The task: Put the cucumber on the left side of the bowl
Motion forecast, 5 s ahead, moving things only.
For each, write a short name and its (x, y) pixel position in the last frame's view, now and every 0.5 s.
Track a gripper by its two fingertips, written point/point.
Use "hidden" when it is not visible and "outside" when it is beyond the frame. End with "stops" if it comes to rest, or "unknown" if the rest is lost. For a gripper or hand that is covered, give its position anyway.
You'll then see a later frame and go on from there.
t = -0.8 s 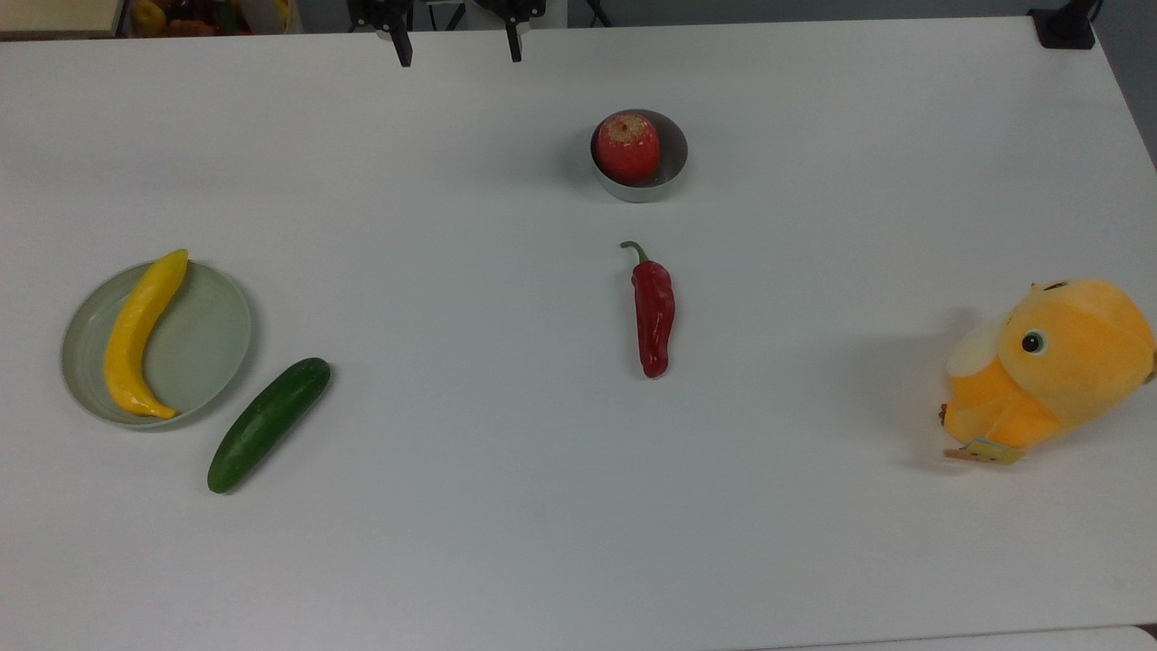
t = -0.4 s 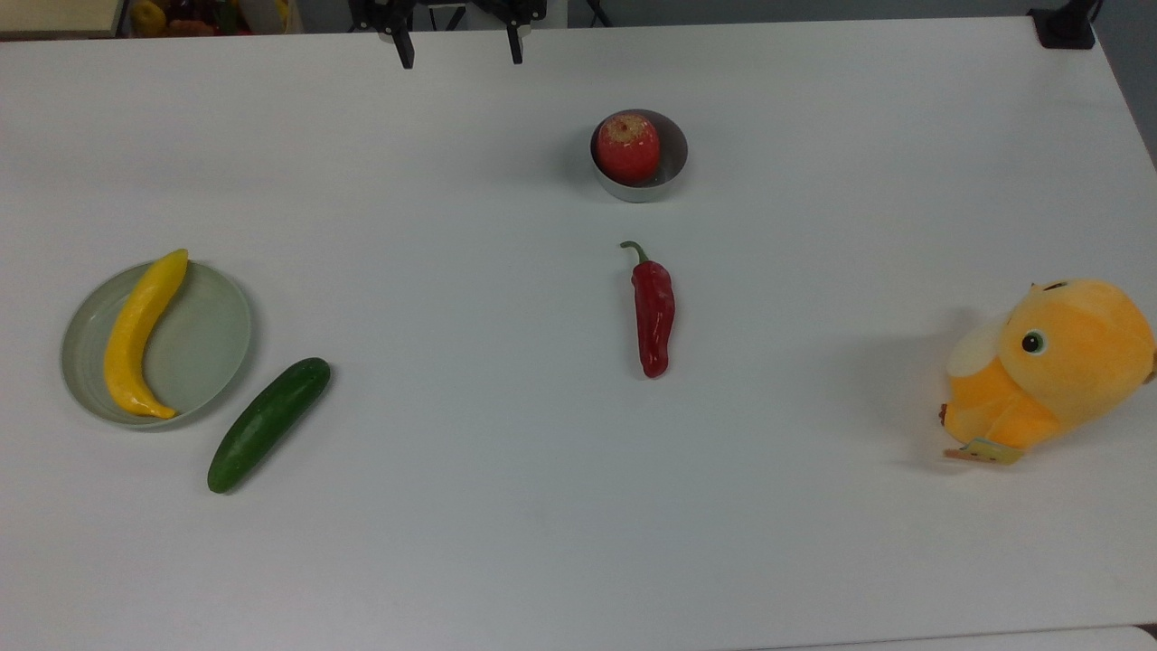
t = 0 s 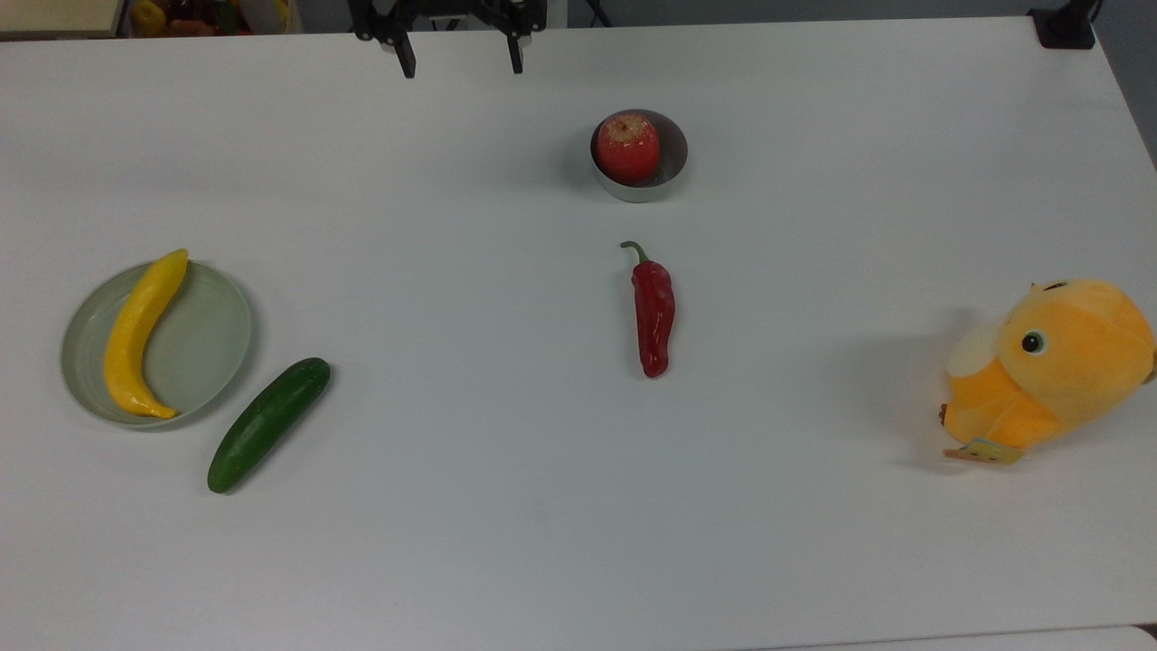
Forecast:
green cucumber: (268, 423) (268, 423) (268, 423) (268, 423) (268, 423) (268, 423) (268, 423) (258, 422) (252, 426) (270, 396) (433, 274)
gripper: (415, 71)/(513, 67) (393, 127)/(490, 126) (343, 191)/(440, 196) (298, 253)/(392, 264) (250, 309)/(340, 327) (230, 355)/(315, 375) (215, 387)/(296, 409) (229, 398)/(295, 416) (242, 408)/(282, 419) (251, 379)/(295, 391) (400, 257)/(448, 262)

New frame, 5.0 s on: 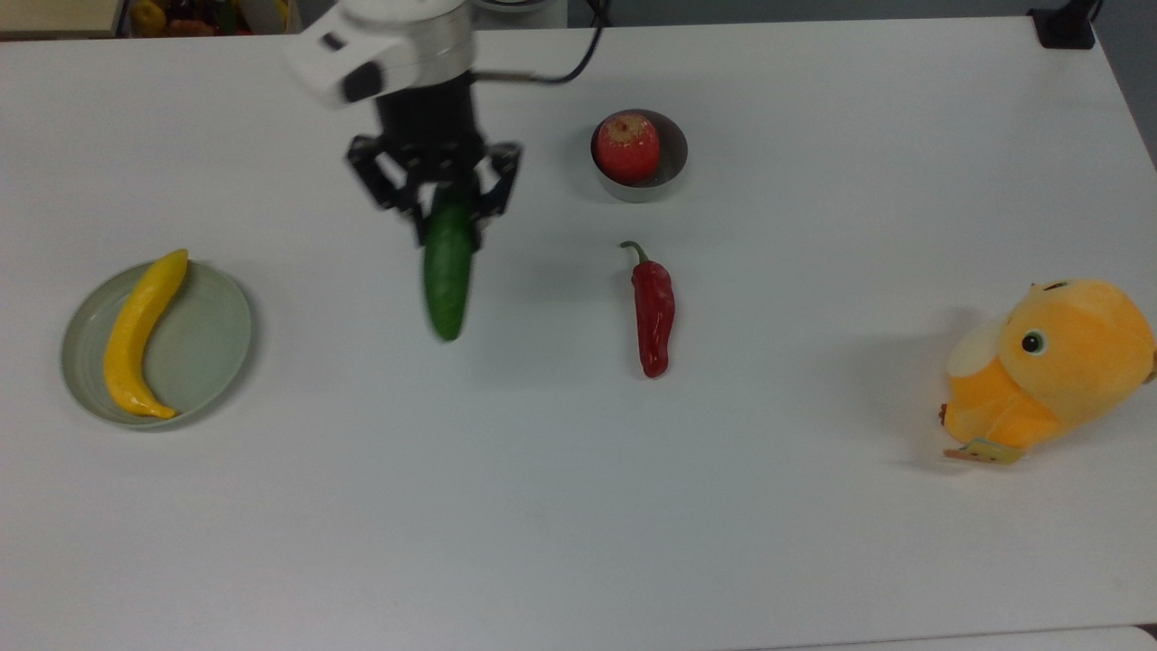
green cucumber: (448, 262) (602, 203) (707, 168) (727, 172) (725, 174) (726, 175) (727, 177) (718, 174) (712, 173) (718, 175) (723, 175)
gripper: (419, 244)/(467, 248) (599, 165)/(645, 160) (696, 146)/(735, 142) (714, 159)/(750, 158) (708, 161)/(745, 159) (692, 155)/(762, 154) (665, 111)/(744, 118) (555, 46)/(648, 60) outside/(527, 8) (400, 27)/(502, 21) unknown

